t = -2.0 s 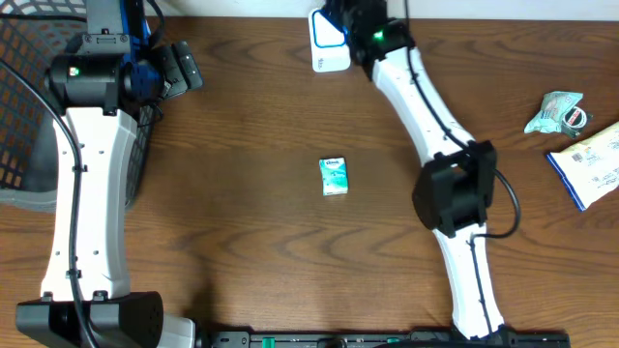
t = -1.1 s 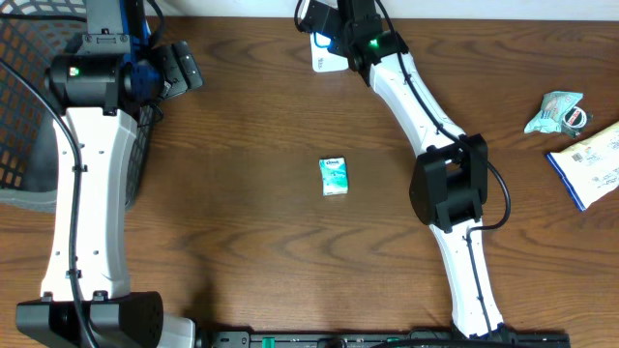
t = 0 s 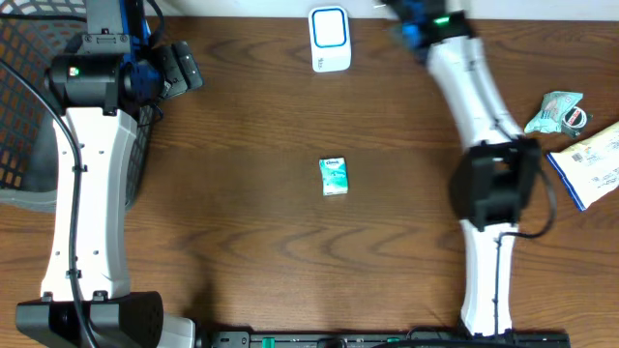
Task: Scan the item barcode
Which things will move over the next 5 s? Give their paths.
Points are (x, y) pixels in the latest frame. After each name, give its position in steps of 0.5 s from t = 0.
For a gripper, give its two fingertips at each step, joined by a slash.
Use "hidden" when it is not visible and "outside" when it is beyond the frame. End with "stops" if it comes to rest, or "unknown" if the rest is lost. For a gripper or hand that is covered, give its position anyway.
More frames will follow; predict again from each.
teal Kleenex tissue pack: (334, 176) (334, 176) (334, 176) (334, 176) (334, 176) (334, 176) (335, 177) (353, 170) (350, 164) stops
small orange pack: hidden (562, 90) (586, 121) (588, 126) stops
robot's right gripper: (421, 21)/(421, 21) (576, 90)/(576, 90) (595, 108)/(611, 124) (556, 86)/(575, 105) (429, 77)/(443, 81) (335, 151)/(341, 149) (322, 189)/(337, 182) (350, 176)/(353, 175) (364, 158)/(368, 158) (356, 153)/(374, 153) (348, 162)/(367, 163)

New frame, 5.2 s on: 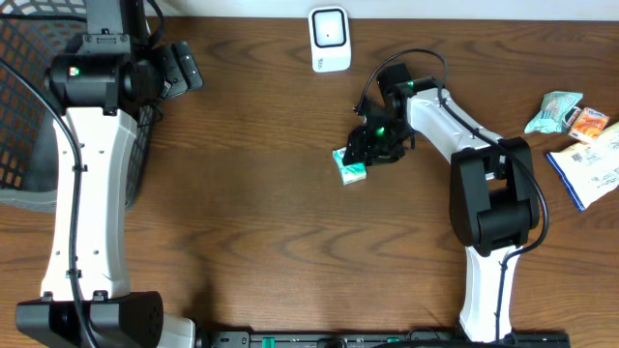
teal Kleenex tissue pack: (350, 165) (350, 167) (355, 172) (360, 135) (370, 110) (358, 110) (356, 111) (336, 134) hidden hidden hidden
robot's right gripper: (345, 163)/(364, 164) (344, 168)/(358, 169) (359, 175)/(359, 175) (363, 135)/(363, 135) (372, 110)/(372, 110) (359, 114)/(359, 114) (357, 115)/(357, 115) (338, 139)/(338, 139) (344, 38)/(344, 38) (339, 9)/(339, 9) (337, 26)/(337, 26)

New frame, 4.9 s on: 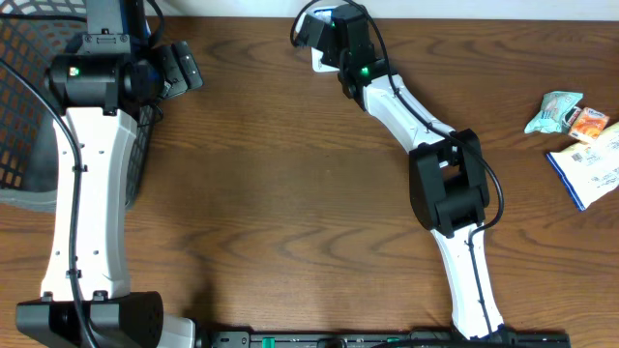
robot's right gripper: (335, 26)/(335, 26) (345, 24)/(345, 24) (341, 18)/(341, 18) outside (563, 60)/(563, 60) (581, 99)/(592, 102) (565, 93)/(600, 103) (524, 97)/(585, 112) (460, 169)/(506, 189) (466, 189)/(514, 213) (439, 177)/(489, 178)

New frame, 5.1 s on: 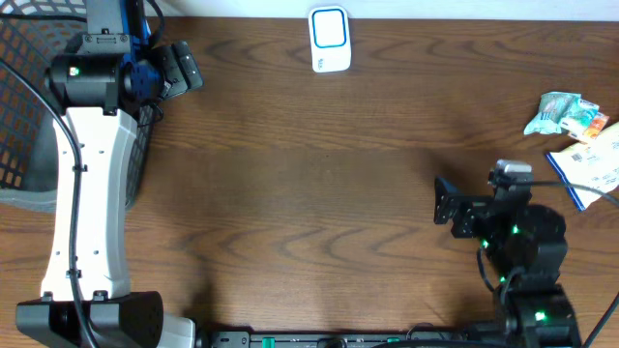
robot's right gripper: (438, 178)/(488, 178) (437, 188)/(489, 183) (440, 190)/(492, 186) (441, 199)/(493, 196) (441, 200)/(494, 195) (446, 198)/(499, 196) stops

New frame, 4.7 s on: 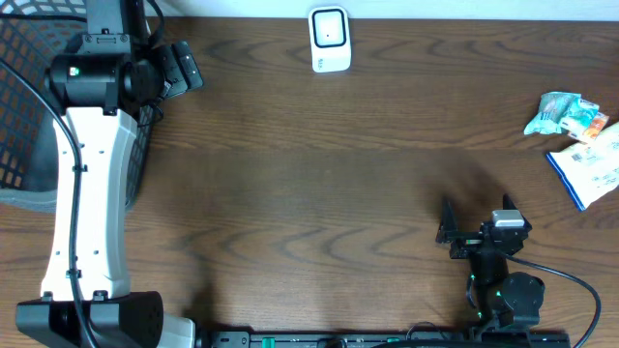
robot's left gripper: (132, 85)/(186, 68) (132, 85)/(186, 68) (132, 86)/(186, 68) (138, 133)/(192, 117) (157, 162)/(209, 154) (158, 204)/(211, 203) (161, 198)/(213, 198) (159, 198)/(210, 196) stops

